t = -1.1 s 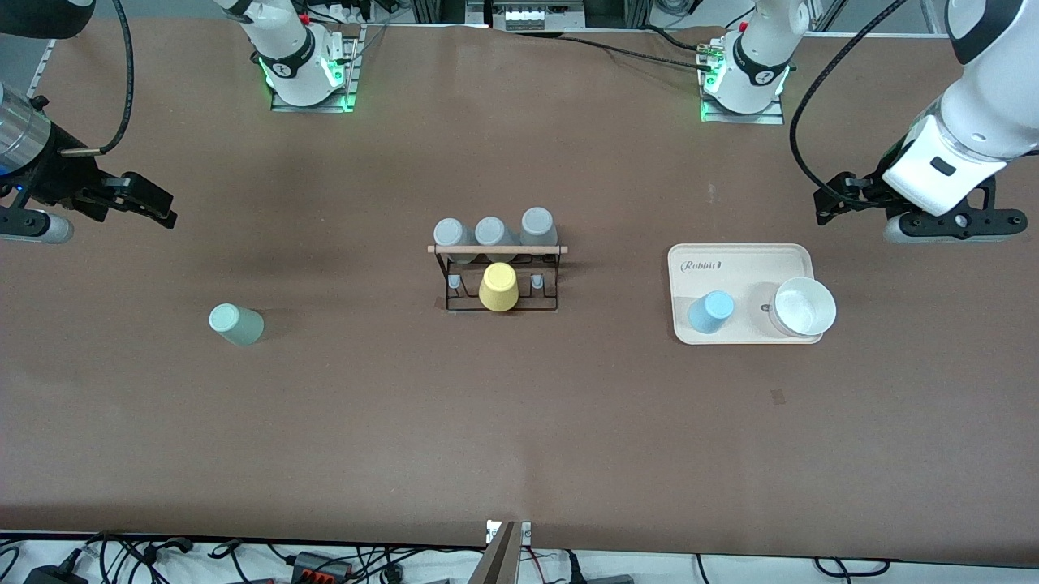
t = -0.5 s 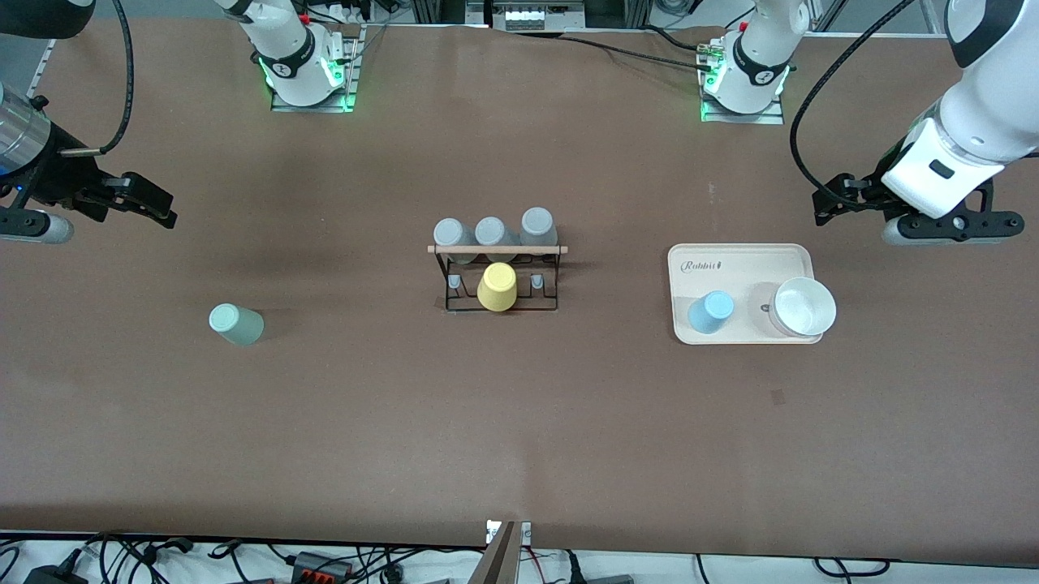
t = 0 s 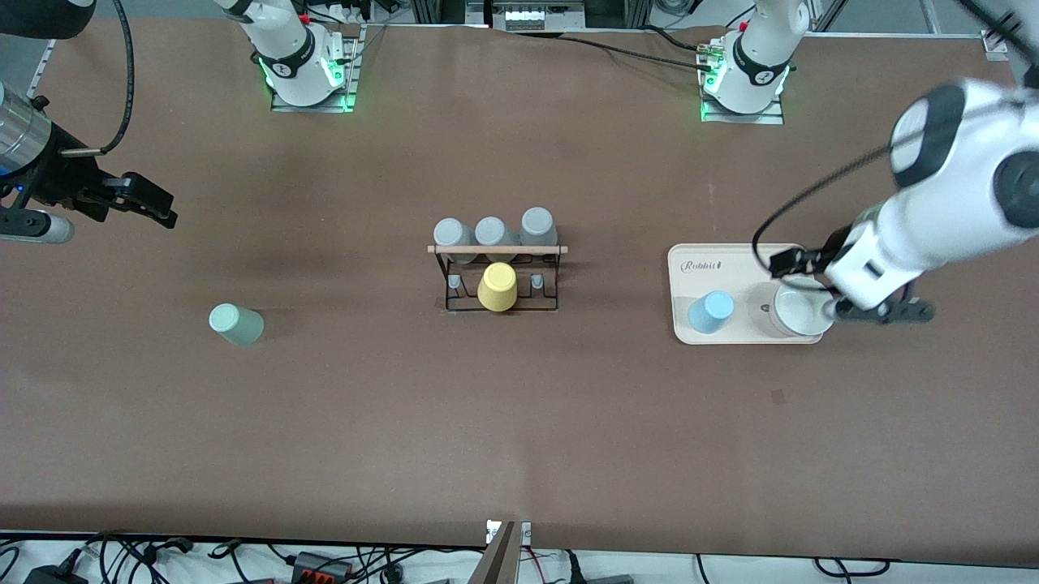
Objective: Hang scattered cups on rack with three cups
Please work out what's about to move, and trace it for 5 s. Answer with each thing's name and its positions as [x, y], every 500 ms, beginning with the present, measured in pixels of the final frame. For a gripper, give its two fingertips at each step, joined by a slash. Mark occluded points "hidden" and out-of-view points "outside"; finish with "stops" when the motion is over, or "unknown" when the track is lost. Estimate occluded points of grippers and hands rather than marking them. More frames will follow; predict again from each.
blue cup: [709, 311] [709, 311] [709, 311] [709, 311] [702, 311] [661, 305] [589, 293] [546, 288] hidden [539, 292] [539, 292]
robot's left gripper: [773, 274]/[827, 275] [714, 313]/[758, 316] [698, 307]/[741, 313] [694, 303]/[734, 309] [697, 304]/[727, 309] [658, 292]/[693, 293] [577, 276]/[612, 271] [525, 267]/[559, 263] [524, 273]/[557, 270] [524, 289]/[571, 284] [647, 322]/[699, 303]
robot's right gripper: [107, 216]/[170, 223] [108, 216]/[171, 223] [109, 216]/[172, 223] [109, 216]/[172, 223] [109, 216]/[172, 223] [109, 217]/[172, 223] [127, 244]/[186, 252] [165, 302]/[215, 301] [196, 322]/[240, 318] [209, 322]/[250, 318] [210, 323]/[240, 320]

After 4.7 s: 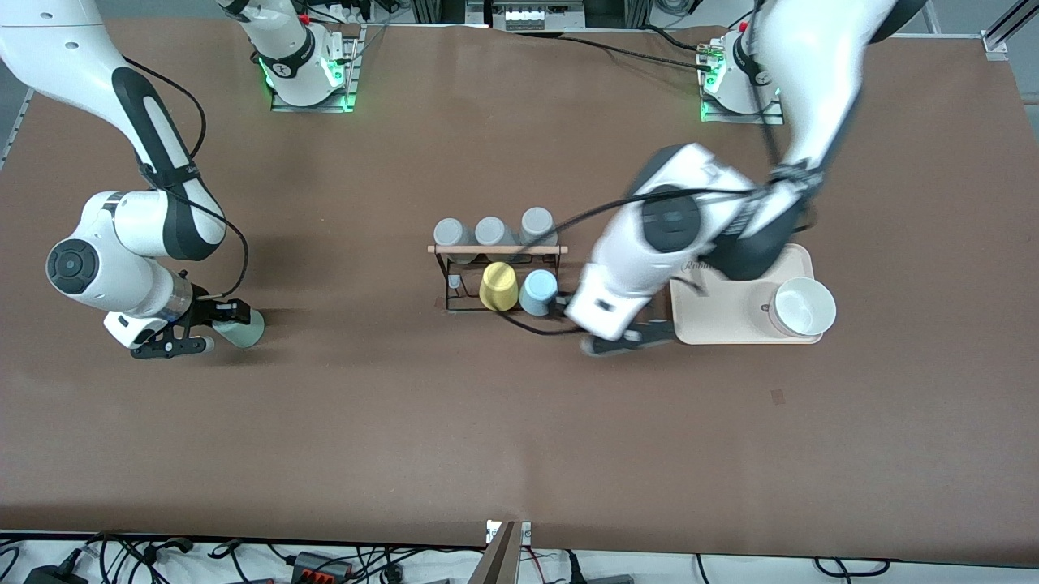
mint green cup: [237, 323] [247, 320] [313, 309] [396, 297] [439, 291] [457, 292] stops
robot's left gripper: [559, 315]/[609, 305] [719, 309]/[773, 288] [762, 277]/[820, 266] [767, 247]/[826, 239] [837, 249]/[895, 238] [817, 224]/[881, 217] [821, 228]/[884, 221] stops
robot's right gripper: [215, 323]/[244, 320] [210, 323]/[242, 320] [287, 306]/[322, 307] [376, 284]/[411, 290] [418, 275]/[452, 282] [439, 277]/[471, 284] [442, 288]/[473, 294] [426, 292]/[473, 300] [322, 295]/[377, 307] [142, 295]/[201, 306] [95, 243]/[159, 251]

